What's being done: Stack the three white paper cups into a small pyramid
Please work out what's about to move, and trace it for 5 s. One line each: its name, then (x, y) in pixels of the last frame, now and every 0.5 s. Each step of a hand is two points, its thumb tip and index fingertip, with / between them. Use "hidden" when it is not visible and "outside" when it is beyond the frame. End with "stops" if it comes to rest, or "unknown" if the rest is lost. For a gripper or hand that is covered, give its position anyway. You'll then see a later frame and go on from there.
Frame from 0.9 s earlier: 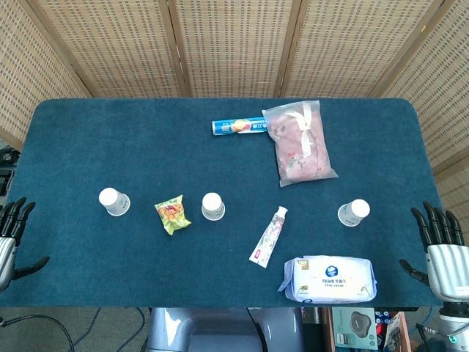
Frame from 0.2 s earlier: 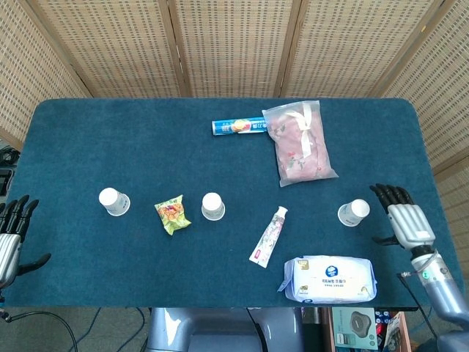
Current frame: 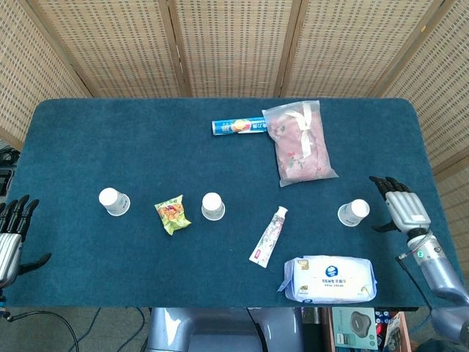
white paper cup: (353, 213) (353, 213) (331, 206) (273, 204) (235, 206) (232, 209) stops
left robot hand: (51, 254)/(38, 200) (50, 252)/(37, 198) (50, 251)/(37, 197) (47, 249)/(31, 195) (43, 247)/(26, 192) (41, 245)/(23, 191) (44, 245)/(27, 191) (57, 245)/(50, 190) (80, 229)/(85, 177) (101, 217)/(106, 178) (110, 210)/(112, 184)
right robot hand: (373, 227)/(370, 177) (363, 224)/(357, 196) (338, 216)/(336, 188) (281, 214)/(272, 185) (244, 214)/(231, 186) (242, 217)/(225, 187) (258, 216)/(235, 174) (315, 209)/(298, 162) (372, 257)/(369, 206) (376, 253)/(376, 203) (374, 252)/(374, 203)

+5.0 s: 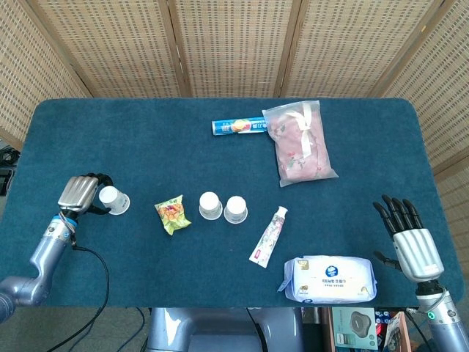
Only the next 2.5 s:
white paper cup: (114, 200) (120, 194) (179, 189) (221, 199) stops
left robot hand: (110, 210)/(112, 184) (114, 204)/(117, 179) (171, 200)/(180, 173) (213, 209)/(224, 180) (214, 208)/(226, 181) (215, 209)/(229, 179)
right robot hand: (374, 252)/(374, 203) (374, 253)/(374, 203) (376, 252)/(375, 203) (377, 251)/(379, 201) (378, 251)/(381, 200) (381, 251)/(384, 199)

